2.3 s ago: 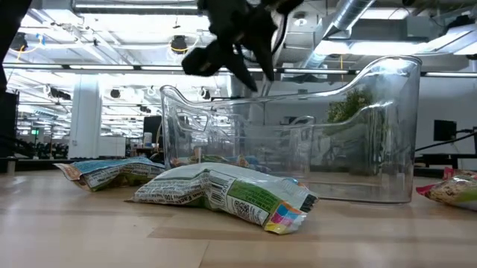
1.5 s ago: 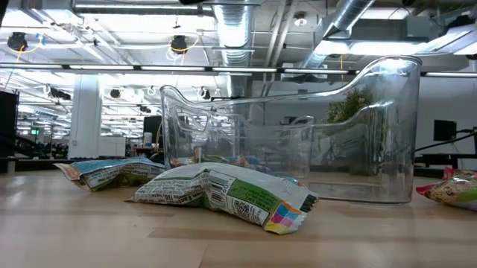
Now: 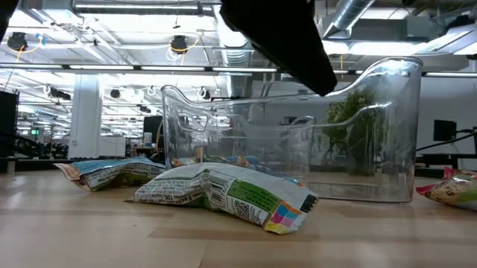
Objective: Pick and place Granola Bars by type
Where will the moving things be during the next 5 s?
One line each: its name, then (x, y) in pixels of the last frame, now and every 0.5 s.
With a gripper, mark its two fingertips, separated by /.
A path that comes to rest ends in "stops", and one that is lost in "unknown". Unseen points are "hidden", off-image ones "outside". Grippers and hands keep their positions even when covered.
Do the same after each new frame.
large clear plastic bin: (293, 140) (293, 140) (283, 142) (279, 143) stops
robot's left gripper: (331, 88)/(332, 85) (351, 93)/(354, 86) (349, 111)/(354, 110) (343, 112)/(349, 112) (306, 55)/(315, 45) (214, 45)/(221, 38) (213, 40)/(222, 34) (192, 52)/(200, 49) (134, 71)/(141, 71) (138, 112)/(148, 109) (139, 130)/(149, 124)

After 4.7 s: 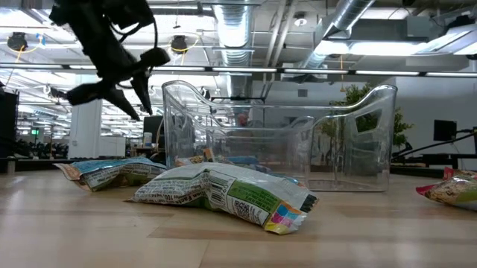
robot's left gripper: (140, 120)/(151, 115) (133, 133)/(144, 127) (138, 133)/(149, 128) (142, 132)/(152, 126) (148, 127)/(157, 121) (146, 128)/(155, 122) (146, 128)/(156, 122) (129, 140)/(140, 135) (129, 155)/(147, 148) (129, 153)/(152, 144) (130, 176)/(154, 167)

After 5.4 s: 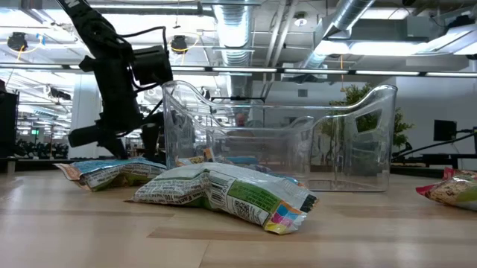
blue and orange granola bar: (137, 164) (138, 164) (140, 156) (143, 131) (157, 108) (172, 84) (189, 63) (214, 56) (233, 58) (240, 78) (246, 98)
robot's left gripper: (131, 176)/(151, 169) (137, 175)/(144, 172) (144, 165)/(148, 163) (145, 133)/(149, 131) (150, 102)/(153, 99) (167, 81)/(170, 78) (195, 64)/(197, 59) (222, 51)/(225, 45) (239, 60)/(243, 55) (252, 86)/(257, 82) (252, 100)/(257, 96)

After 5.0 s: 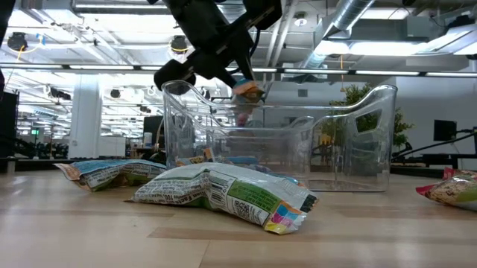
blue and orange granola bar: (246, 98) (250, 127) (254, 156) (255, 168) stops
robot's left gripper: (252, 100)/(257, 96) (247, 110)/(253, 106) (240, 120)/(255, 111) (237, 122)/(258, 109) (239, 119)/(259, 107) (229, 80)/(239, 73) (163, 63)/(170, 60) (129, 67)/(130, 65) (143, 63)/(146, 60) (131, 68)/(134, 65) (99, 101)/(101, 99)

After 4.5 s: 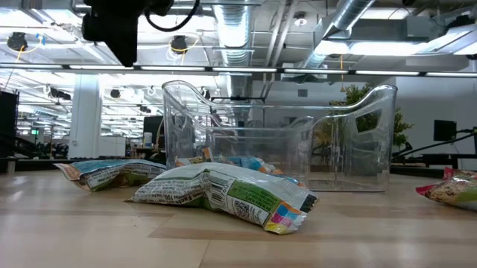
blue and orange granola bar: (112, 173) (112, 173) (112, 173) (112, 173) (112, 173) (112, 173) (110, 173) (109, 173) (106, 173) (100, 168) (91, 145)
robot's left gripper: (131, 68)/(134, 65) (99, 101)/(101, 99) (117, 112)/(123, 112) (97, 135)/(104, 138) (114, 150)/(124, 153) (125, 152)/(135, 156) (119, 165)/(127, 171) (111, 182)/(118, 192) (110, 186)/(113, 191) (96, 184)/(97, 187) (91, 157)/(96, 158)

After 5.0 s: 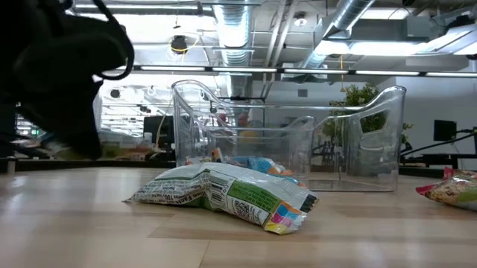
blue and orange granola bar: (91, 145) (109, 88) (164, 30) (218, 10) (269, 3) (279, 1) (280, 1) (281, 1) (295, 31) (310, 61) (313, 73)
robot's left gripper: (91, 157)/(96, 158) (106, 102)/(112, 102) (160, 43)/(166, 42) (216, 22)/(223, 20) (271, 10)/(277, 4) (281, 10)/(288, 4) (281, 10)/(288, 4) (281, 3)/outside (304, 28)/(311, 22) (314, 80)/(322, 74) (313, 88)/(321, 82)

